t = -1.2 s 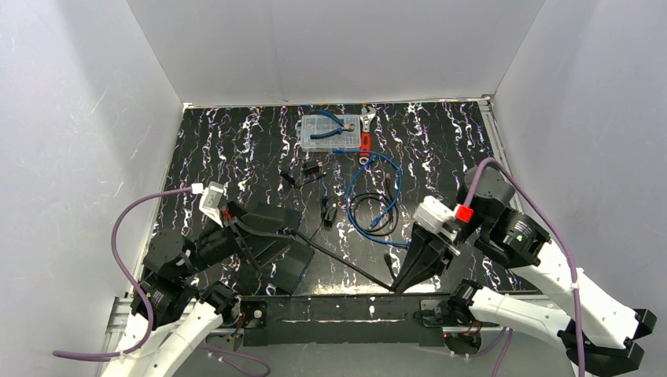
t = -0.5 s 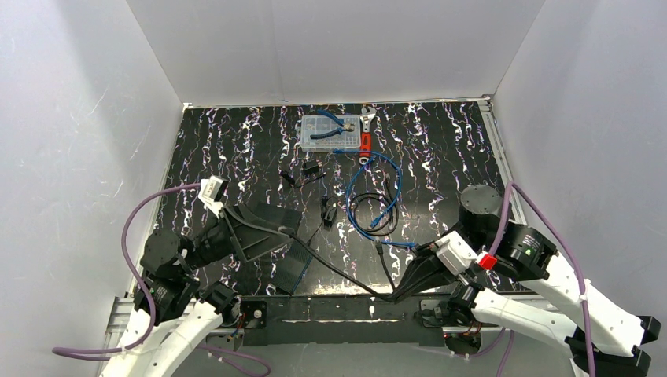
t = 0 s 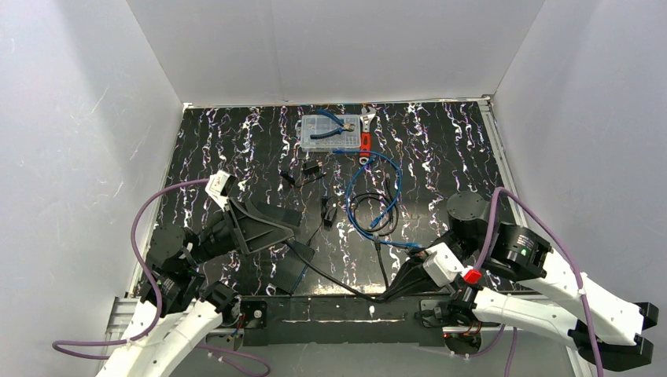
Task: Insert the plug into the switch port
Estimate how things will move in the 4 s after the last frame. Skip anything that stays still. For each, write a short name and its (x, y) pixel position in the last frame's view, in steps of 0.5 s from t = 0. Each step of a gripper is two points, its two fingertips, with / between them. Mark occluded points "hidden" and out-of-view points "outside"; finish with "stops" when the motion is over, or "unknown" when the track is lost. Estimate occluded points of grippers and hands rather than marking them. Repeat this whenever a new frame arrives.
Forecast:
black cable with plug: (356, 292) (356, 293) (358, 295) (337, 279) (319, 260) (313, 247) (310, 239) stops
robot's left gripper: (298, 228)/(292, 231) (298, 230)/(293, 233) (297, 231)/(296, 233) (299, 231)/(299, 231) (301, 225)/(301, 225) (296, 218)/(296, 218) (290, 213)/(291, 213) stops
robot's right gripper: (381, 299)/(381, 299) (376, 295)/(376, 295) (381, 297)/(381, 297) (379, 299)/(376, 296) (356, 286)/(349, 268) (315, 249)/(315, 235) (295, 236)/(298, 227) (287, 233)/(289, 226) (283, 226)/(283, 226)

